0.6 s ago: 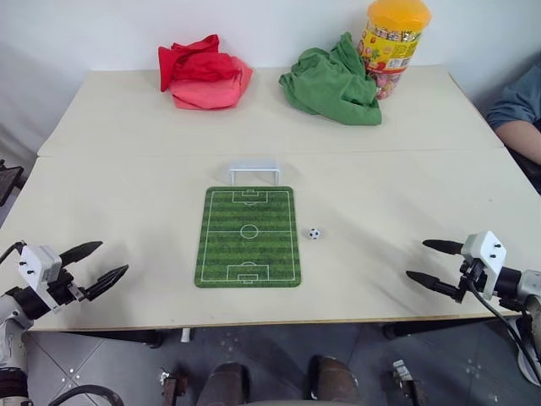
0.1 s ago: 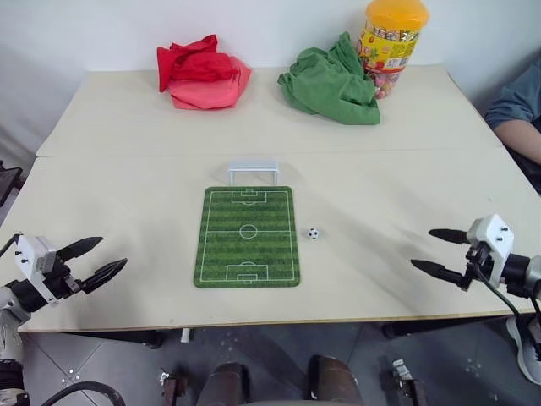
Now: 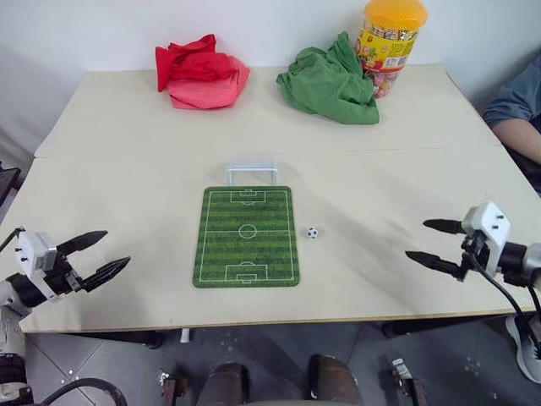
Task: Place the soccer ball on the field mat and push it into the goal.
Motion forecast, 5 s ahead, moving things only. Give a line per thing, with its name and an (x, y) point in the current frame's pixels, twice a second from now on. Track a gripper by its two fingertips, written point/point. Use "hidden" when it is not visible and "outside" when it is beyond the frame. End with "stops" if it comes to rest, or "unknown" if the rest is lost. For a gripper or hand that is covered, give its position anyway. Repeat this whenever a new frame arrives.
small soccer ball: (312, 233) (311, 232) (310, 231) (301, 232) (267, 247) (240, 274) (239, 272) (239, 271) (239, 270) (238, 257) (234, 196)
left gripper: (108, 232)/(130, 257) (129, 248)/(145, 280) (150, 263)/(159, 303) (157, 266)/(165, 308) (168, 272)/(173, 315) (166, 279)/(170, 324) (165, 277)/(171, 321) (166, 270)/(173, 313) (168, 265)/(174, 307) (168, 263)/(172, 306) (162, 250)/(170, 291)
right gripper: (423, 223)/(405, 252) (368, 221)/(358, 249) (314, 219)/(310, 246) (294, 227)/(295, 239) (259, 241)/(261, 256) (233, 269)/(236, 283) (233, 269)/(234, 281) (234, 272)/(235, 279) (234, 280)/(235, 284) (228, 269)/(229, 273) (243, 205)/(244, 208)

